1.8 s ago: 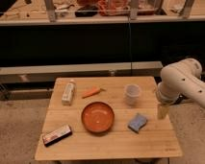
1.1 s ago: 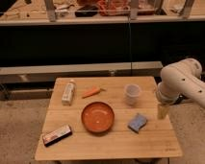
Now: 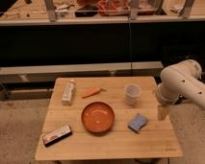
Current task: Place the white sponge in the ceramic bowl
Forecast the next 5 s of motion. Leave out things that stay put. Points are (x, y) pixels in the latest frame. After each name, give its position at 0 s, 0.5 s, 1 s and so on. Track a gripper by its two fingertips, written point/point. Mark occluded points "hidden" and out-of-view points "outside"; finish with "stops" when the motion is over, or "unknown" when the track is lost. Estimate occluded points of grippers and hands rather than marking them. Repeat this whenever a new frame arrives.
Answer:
robot's right gripper: (158, 121)/(151, 98) (158, 127)/(149, 104) (156, 130)/(146, 108) (155, 133)/(142, 111) (152, 134)/(138, 113) (150, 134)/(134, 115) (147, 133)/(130, 115) (147, 132)/(128, 117) (146, 133)/(127, 118) (145, 133)/(126, 120) (145, 133)/(126, 121)

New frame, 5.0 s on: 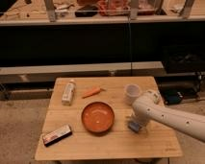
robot's right gripper: (145, 133)/(126, 121) (145, 134)/(126, 121) (144, 135)/(126, 122) (144, 136)/(125, 123) (139, 131)/(128, 124) (131, 127)/(130, 126) (129, 121)/(127, 121) (130, 121)/(123, 117) (138, 122)/(119, 112) (138, 120)/(124, 113) (146, 121)/(126, 112)

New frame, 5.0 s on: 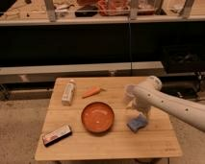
robot's right gripper: (146, 121)/(126, 112) (148, 122)/(127, 114) (146, 124)/(126, 117) (146, 126)/(126, 120) (145, 127)/(125, 120) (144, 127)/(124, 121) (144, 128)/(124, 122) stops

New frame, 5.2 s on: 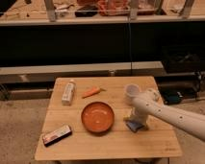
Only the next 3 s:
robot's right gripper: (143, 129)/(124, 122) (143, 130)/(123, 122) (142, 130)/(123, 123) (141, 129)/(125, 123) (137, 127)/(130, 125) (136, 125)/(134, 124) (135, 122)/(134, 121)

